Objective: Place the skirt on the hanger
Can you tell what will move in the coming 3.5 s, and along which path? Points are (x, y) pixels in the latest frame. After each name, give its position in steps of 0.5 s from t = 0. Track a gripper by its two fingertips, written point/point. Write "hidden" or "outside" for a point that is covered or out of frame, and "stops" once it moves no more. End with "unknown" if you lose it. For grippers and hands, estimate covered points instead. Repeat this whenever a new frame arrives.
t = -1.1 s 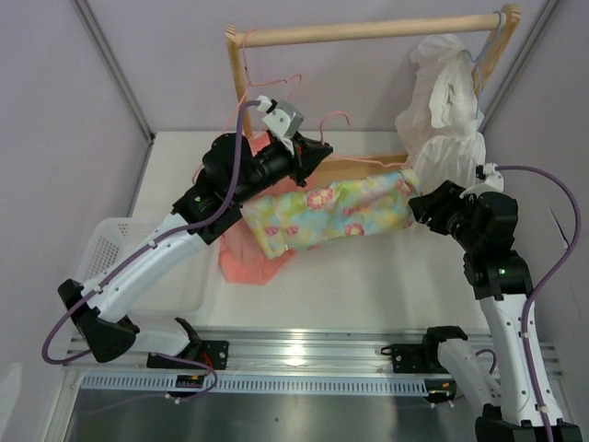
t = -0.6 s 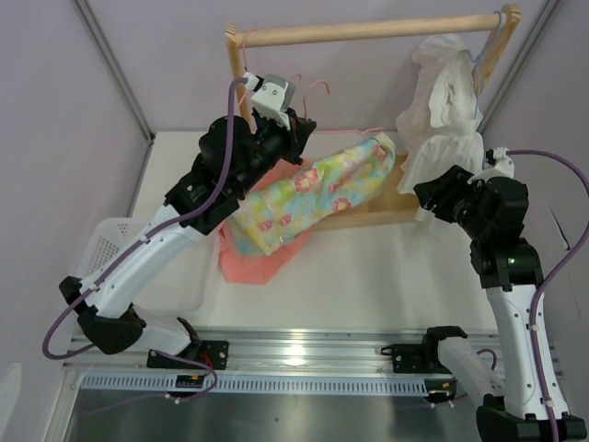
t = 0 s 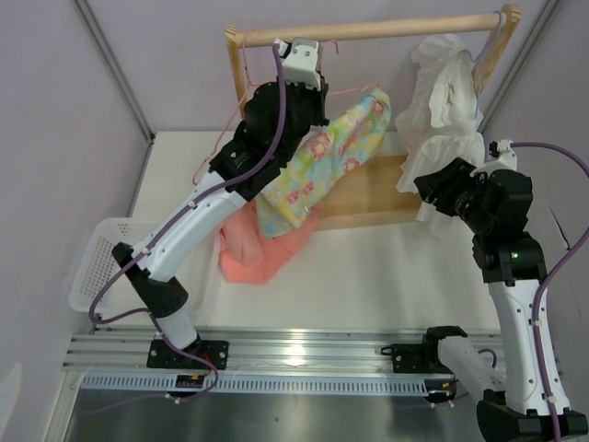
floral skirt: (320, 167) (328, 146) (330, 132) (329, 142) (324, 145) (321, 147) stops
pink wire hanger: (318, 108) (323, 88) (322, 74) (323, 86) stops
robot's left gripper: (326, 85)/(326, 85) (327, 64)/(327, 64) (321, 51)/(321, 51) (328, 65)/(330, 65) (308, 77)/(336, 81) (265, 94)/(301, 107) (248, 178)/(275, 198) (245, 202)/(270, 223)
robot's right gripper: (418, 179)/(432, 185) (416, 179)/(430, 185) (415, 180)/(429, 186) (415, 180)/(428, 186) (414, 181)/(428, 187) (407, 179)/(431, 188) (405, 182)/(434, 191) (404, 184)/(432, 194)

